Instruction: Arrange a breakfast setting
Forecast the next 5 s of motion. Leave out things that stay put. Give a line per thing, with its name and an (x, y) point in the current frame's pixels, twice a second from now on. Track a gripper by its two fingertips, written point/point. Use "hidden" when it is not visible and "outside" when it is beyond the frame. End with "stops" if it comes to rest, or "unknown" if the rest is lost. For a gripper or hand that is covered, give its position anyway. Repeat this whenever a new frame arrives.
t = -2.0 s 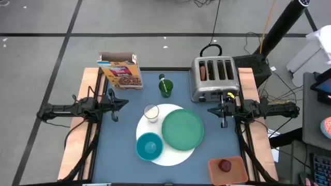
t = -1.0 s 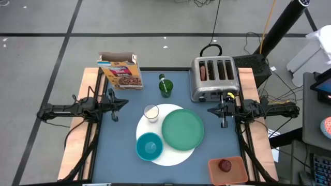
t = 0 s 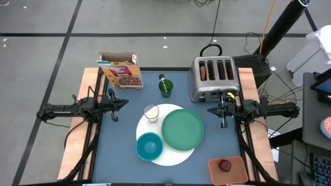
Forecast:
robot's left gripper: (128, 101)/(128, 101) (128, 100)/(128, 100) (125, 92)/(127, 96) (125, 92)/(127, 97) (124, 95)/(121, 101) (126, 77)/(128, 86) (128, 61)/(133, 70) (123, 57)/(129, 64) (115, 59)/(121, 67) (118, 60)/(123, 68) (120, 62)/(124, 70)

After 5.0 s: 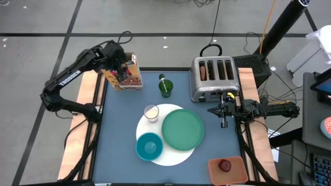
orange cereal box: (122, 72) (122, 72) (122, 72) (120, 71) (119, 69) (121, 65) (129, 63) (141, 63) (156, 65) (173, 70) (181, 72)
robot's left gripper: (120, 62)/(124, 70) (120, 66)/(124, 72) (122, 68)/(122, 69) (121, 68)/(121, 68) (118, 67)/(118, 67) (115, 63)/(115, 63) (119, 63)/(119, 63) (127, 62)/(127, 62) (140, 65)/(140, 65) (156, 69)/(156, 69) (161, 69)/(161, 69)
robot's right gripper: (207, 111)/(207, 111) (207, 111)/(207, 111) (207, 111)/(207, 111) (207, 111)/(207, 111) (207, 111)/(207, 111) (208, 110)/(208, 110) (212, 106)/(212, 106) (214, 99)/(214, 99) (217, 98)/(217, 92) (216, 101)/(215, 92) (210, 103)/(210, 94)

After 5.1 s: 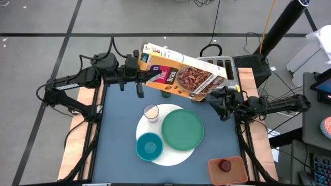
orange cereal box: (182, 72) (182, 71) (182, 75) (182, 79) (182, 82) (182, 85) (184, 87) stops
robot's left gripper: (161, 69)/(161, 69) (162, 69)/(162, 69) (164, 72)/(164, 72) (164, 83)/(164, 83) (162, 88)/(162, 88) (162, 93)/(162, 93) (163, 93)/(163, 93) (163, 93)/(163, 93) (163, 92)/(163, 93) (163, 93)/(162, 94) (162, 89)/(161, 98)
robot's right gripper: (209, 102)/(209, 93) (207, 101)/(207, 91) (200, 99)/(201, 89) (198, 97)/(201, 87) (197, 98)/(200, 88) (197, 104)/(199, 92) (195, 106)/(195, 95) (190, 106)/(190, 96) stops

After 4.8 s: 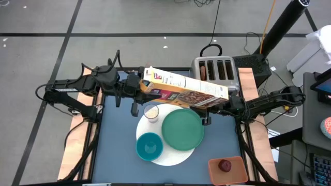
orange cereal box: (184, 88) (184, 87) (186, 85) (186, 99) (180, 111) (175, 119) (174, 125) stops
robot's left gripper: (163, 91)/(162, 96) (156, 88)/(155, 97) (147, 88)/(146, 97) (128, 87)/(126, 96) (126, 93)/(125, 101) (132, 101)/(132, 108) stops
robot's right gripper: (190, 105)/(190, 97) (192, 104)/(192, 97) (197, 104)/(197, 96) (199, 112)/(197, 104) (199, 121)/(196, 113) (200, 127)/(196, 120) (200, 129)/(197, 122) (200, 128)/(197, 122) stops

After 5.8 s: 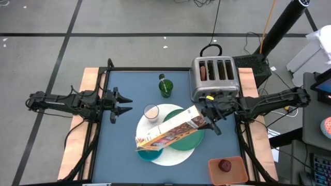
orange cereal box: (171, 129) (171, 129) (170, 129) (168, 131) (167, 134) stops

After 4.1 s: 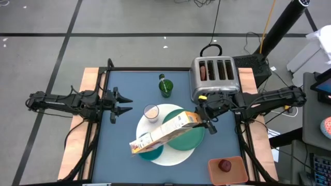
robot's left gripper: (133, 101)/(132, 108) (133, 101)/(132, 108) (133, 101)/(132, 108) (133, 101)/(132, 108) (133, 101)/(132, 108) (133, 101)/(132, 108) (133, 101)/(132, 108) (133, 122)/(131, 126) (127, 138)/(126, 142) (132, 154)/(131, 158) (140, 152)/(140, 159)

